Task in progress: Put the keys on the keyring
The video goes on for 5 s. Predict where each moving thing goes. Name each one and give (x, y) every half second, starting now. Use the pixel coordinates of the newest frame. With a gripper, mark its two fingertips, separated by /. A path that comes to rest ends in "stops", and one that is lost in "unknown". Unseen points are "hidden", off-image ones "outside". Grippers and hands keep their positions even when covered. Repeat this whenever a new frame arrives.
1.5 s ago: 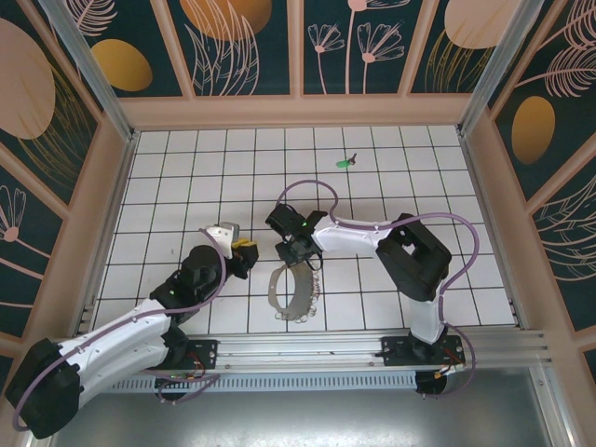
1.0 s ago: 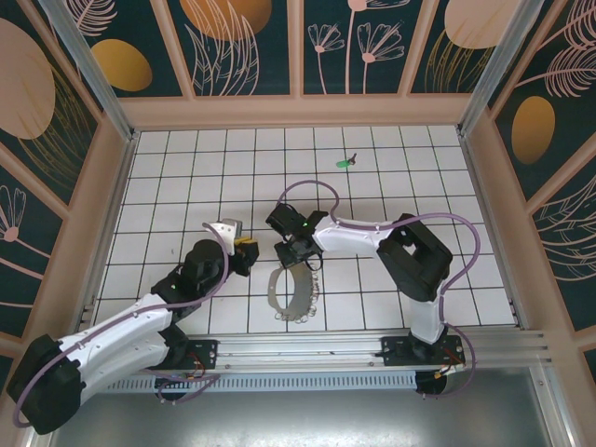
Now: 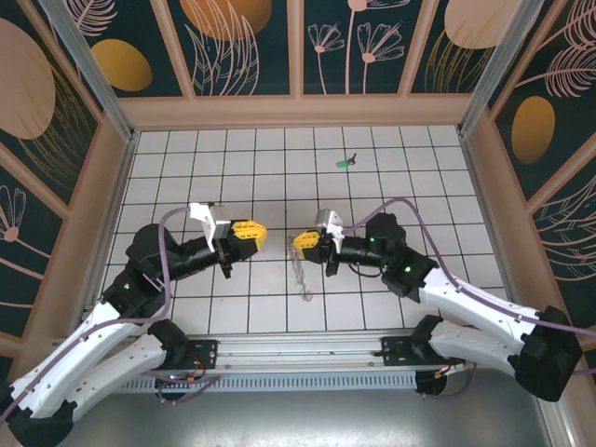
metal keyring plate with small rings: (298, 267) (295, 272) (292, 277) (290, 281) (292, 262) (293, 272) (291, 270) (289, 269) (287, 267) (282, 275) (288, 262)
robot's left gripper: (266, 229)/(266, 231) (271, 237)/(274, 247) (278, 242)/(280, 252) (284, 247)/(285, 256) (286, 249)/(287, 255) (290, 248)/(290, 250) (291, 242)/(291, 242) (287, 237)/(287, 237) (283, 244)/(283, 244) stops
robot's right gripper: (295, 243)/(295, 243) (290, 251)/(290, 251) (290, 250)/(290, 250) (292, 248)/(292, 248) (292, 246)/(292, 246) (295, 247)/(295, 247) (301, 247)/(300, 236) (302, 239)/(305, 228) (295, 248)/(296, 238) (291, 249)/(291, 241) (287, 248)/(287, 244)

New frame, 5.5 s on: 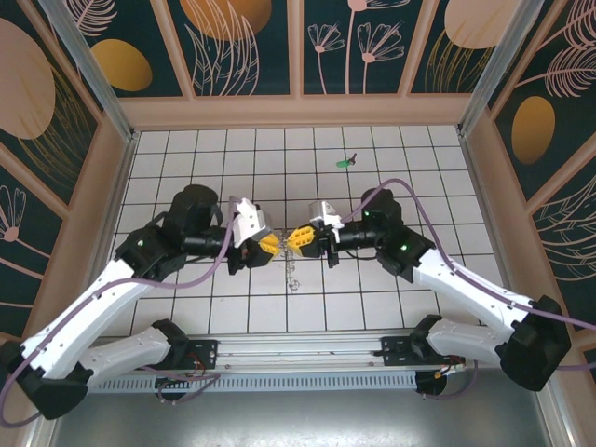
metal keyring plate with small rings: (290, 260) (294, 259) (296, 262) (295, 265) (294, 260) (291, 258) (288, 261) (292, 265) (298, 270) (297, 266) (294, 260)
robot's left gripper: (278, 243)/(280, 250) (282, 236)/(284, 247) (288, 233)/(289, 244) (293, 238)/(294, 240) (290, 234)/(290, 234) (286, 241)/(286, 241) (284, 244)/(284, 244) (283, 242)/(283, 242) (280, 239)/(282, 248) (288, 235)/(289, 246) (292, 232)/(293, 243)
robot's right gripper: (289, 243)/(289, 243) (295, 242)/(295, 242) (298, 241)/(298, 241) (298, 240)/(298, 240) (294, 234)/(295, 223) (296, 243)/(297, 233) (291, 247)/(291, 238) (287, 243)/(287, 243) (297, 243)/(297, 243) (301, 238)/(301, 238) (301, 237)/(301, 237)

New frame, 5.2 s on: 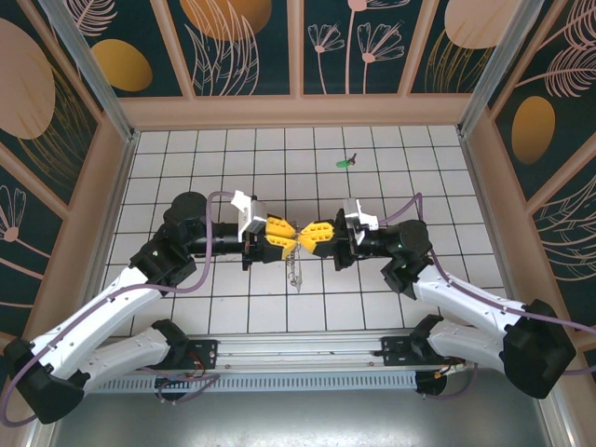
metal keyring plate with small rings: (293, 258) (299, 261) (298, 261) (297, 262) (299, 262) (300, 262) (301, 264) (301, 274) (301, 284) (301, 287) (301, 281)
robot's left gripper: (295, 233)/(296, 242) (297, 236)/(297, 239) (296, 232)/(297, 239) (297, 233)/(297, 234) (297, 230)/(297, 230) (290, 224)/(290, 224) (300, 248)/(300, 248) (302, 267)/(302, 267) (302, 269)/(302, 269) (297, 255)/(297, 255) (300, 250)/(300, 250)
robot's right gripper: (301, 236)/(301, 236) (301, 235)/(301, 235) (301, 235)/(301, 235) (301, 235)/(301, 235) (301, 237)/(301, 229) (315, 240)/(318, 223) (323, 226)/(329, 213) (323, 228)/(329, 216) (322, 227)/(328, 215) (320, 231)/(325, 220) (311, 245)/(312, 234)

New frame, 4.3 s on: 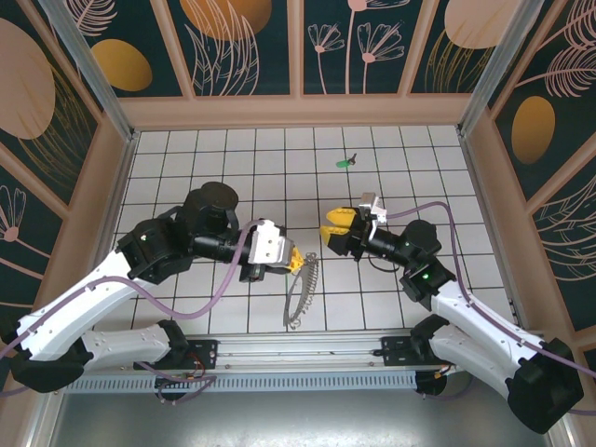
metal keyring plate with small rings: (301, 290) (301, 284) (301, 277) (302, 272) (303, 272) (302, 272) (297, 276) (292, 285) (289, 288) stops
robot's left gripper: (302, 262)/(302, 262) (297, 251)/(297, 251) (302, 251)/(302, 251) (303, 253)/(303, 253) (303, 252)/(303, 252) (303, 250)/(303, 250) (302, 248)/(302, 248) stops
robot's right gripper: (322, 227)/(327, 216) (314, 237)/(316, 225) (310, 251)/(310, 243) (307, 259)/(306, 252) (305, 255)/(305, 255) (305, 257)/(305, 257) (305, 259)/(305, 259) (303, 260)/(303, 260) (302, 261)/(302, 261) (296, 262)/(296, 262) (300, 257)/(300, 256)

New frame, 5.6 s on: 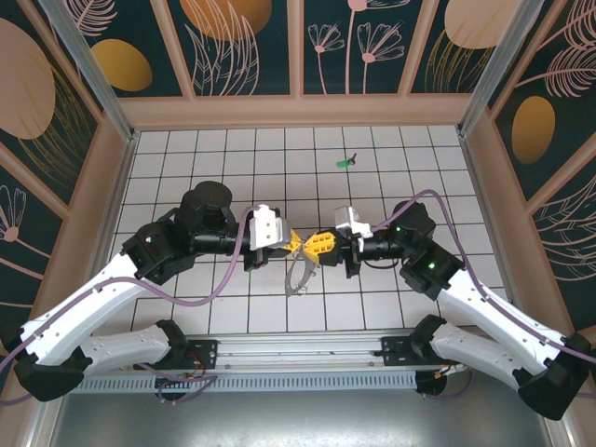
metal keyring plate with small rings: (302, 267) (304, 269) (301, 269) (293, 271) (282, 273) (277, 270) (277, 271) (287, 268) (286, 276) stops
key with green tag: (346, 162) (346, 162) (346, 162) (346, 162) (346, 162) (346, 162) (346, 162) (346, 161) (350, 165) (332, 203) (315, 240)
robot's left gripper: (299, 242)/(299, 242) (299, 242)/(299, 242) (294, 244)/(294, 244) (287, 252)/(287, 252) (280, 249)/(280, 249) (282, 255)/(282, 255) stops
robot's right gripper: (305, 250)/(305, 250) (308, 245)/(308, 243) (313, 235)/(316, 219) (327, 162)/(346, 152) (338, 155)/(357, 154) (339, 153)/(357, 152) (343, 158)/(355, 156) (346, 159)/(352, 157) (350, 159)/(350, 159) (330, 196)/(330, 196) (311, 230)/(312, 230)

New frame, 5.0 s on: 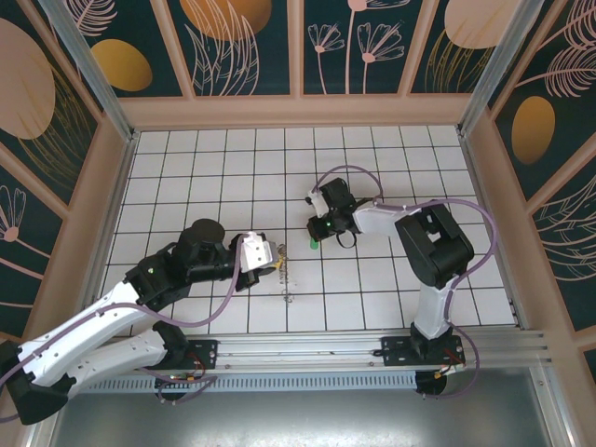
key with green tag: (315, 240) (315, 241) (315, 241) (315, 241) (313, 238) (308, 233) (303, 240) (297, 253) (292, 259) (291, 258) (296, 251)
robot's right gripper: (312, 230)/(312, 230) (307, 227)/(315, 224) (310, 233)/(315, 230) (312, 235)/(314, 234) (313, 234)/(313, 234) (308, 224)/(308, 224) (306, 236)/(306, 236) (299, 257)/(299, 257) (292, 256)/(292, 256) (290, 255)/(290, 255) (296, 248)/(296, 248)

